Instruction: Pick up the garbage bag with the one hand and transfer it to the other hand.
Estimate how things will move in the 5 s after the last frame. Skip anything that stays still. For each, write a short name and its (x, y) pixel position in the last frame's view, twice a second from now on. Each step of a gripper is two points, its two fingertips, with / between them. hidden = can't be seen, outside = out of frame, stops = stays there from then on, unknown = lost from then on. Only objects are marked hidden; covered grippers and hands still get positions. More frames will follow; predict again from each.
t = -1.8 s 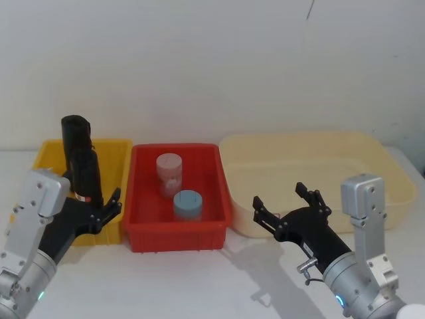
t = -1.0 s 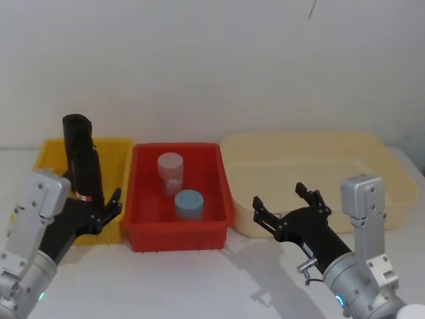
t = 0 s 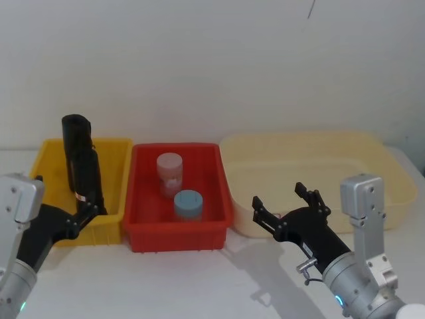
black garbage bag roll: (87, 185) (87, 185) (87, 185) (87, 185) (87, 185) (87, 183) (86, 180) (99, 151) (134, 135) (177, 134) (216, 135)
robot's left gripper: (43, 176)/(93, 192) (52, 171)/(99, 185) (58, 159)/(104, 173) (59, 153)/(104, 167) (63, 155)/(107, 169) (73, 160)/(102, 168) (78, 154)/(97, 159) (95, 117)/(111, 124) (134, 101)/(148, 110) (184, 100)/(196, 110) (217, 102)/(228, 111)

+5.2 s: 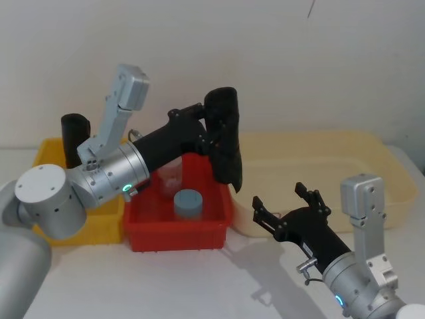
black garbage bag roll: (224, 136) (234, 139) (234, 139) (234, 139) (234, 139) (234, 139) (234, 139) (234, 139) (231, 140) (231, 139) (239, 136)
robot's left gripper: (224, 103)/(235, 113) (233, 105)/(244, 115) (236, 106)/(247, 116) (236, 106)/(247, 116) (237, 106)/(247, 116) (237, 106)/(247, 116) (237, 106)/(247, 116) (237, 106)/(247, 116) (237, 106)/(247, 116) (232, 101)/(254, 121) (228, 99)/(257, 125)
robot's right gripper: (252, 196)/(294, 181) (252, 196)/(294, 181) (241, 197)/(283, 179) (220, 201)/(261, 180) (215, 184)/(256, 166) (213, 171)/(254, 154) (207, 162)/(248, 146) (207, 155)/(240, 143) (211, 152)/(233, 145) stops

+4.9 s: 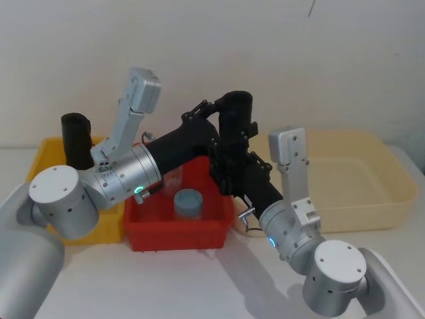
black garbage bag roll: (234, 139) (260, 126) (287, 114) (296, 149) (286, 158) (283, 159) (283, 160) (285, 160) stops
robot's left gripper: (228, 99)/(257, 125) (228, 99)/(257, 125) (228, 99)/(257, 125) (228, 99)/(257, 125) (213, 90)/(245, 115) (174, 75)/(212, 99) (122, 71)/(168, 93) (52, 79)/(109, 95) outside/(60, 101) outside/(41, 104) outside/(36, 105)
robot's right gripper: (211, 152)/(233, 145) (225, 143)/(247, 139) (262, 123)/(283, 123) (294, 114)/(321, 116) (297, 101)/(334, 105) (271, 100)/(308, 102) (228, 124)/(265, 121) (198, 152)/(235, 142) (191, 171)/(228, 156) (183, 186)/(219, 166) (176, 197)/(210, 176)

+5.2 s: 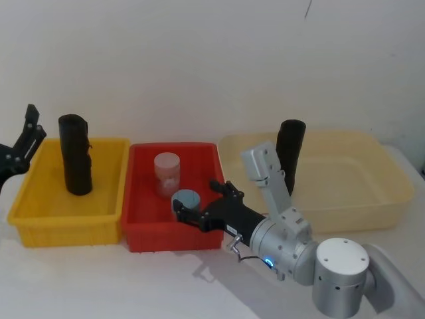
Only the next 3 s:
jar with blue lid: (187, 208) (187, 208) (187, 208) (189, 204) (191, 197) (221, 160) (252, 123)
robot's right gripper: (175, 200)/(209, 180) (171, 207)/(204, 186) (167, 209)/(200, 189) (173, 203)/(195, 191) (176, 188)/(199, 178) (204, 127)/(228, 121) (241, 110)/(265, 106)

